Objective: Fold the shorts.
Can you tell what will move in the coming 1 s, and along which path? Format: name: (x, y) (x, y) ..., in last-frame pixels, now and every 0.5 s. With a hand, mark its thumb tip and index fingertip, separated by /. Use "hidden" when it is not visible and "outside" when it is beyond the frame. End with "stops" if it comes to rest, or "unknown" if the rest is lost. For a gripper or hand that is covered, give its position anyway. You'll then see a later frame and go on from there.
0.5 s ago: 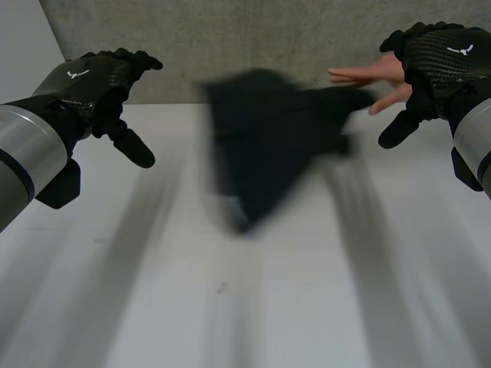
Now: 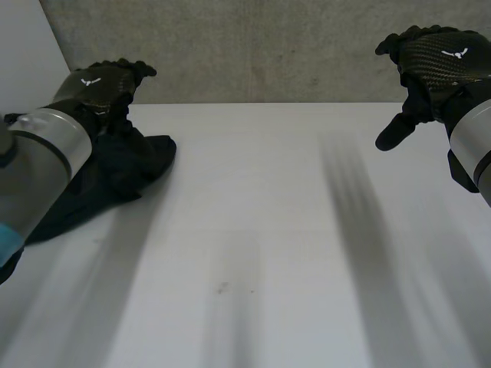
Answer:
dark shorts: (81, 175) (81, 175) (104, 165)
left robot hand: (150, 157)/(154, 73) (98, 186)/(100, 149) (115, 157)/(117, 140)

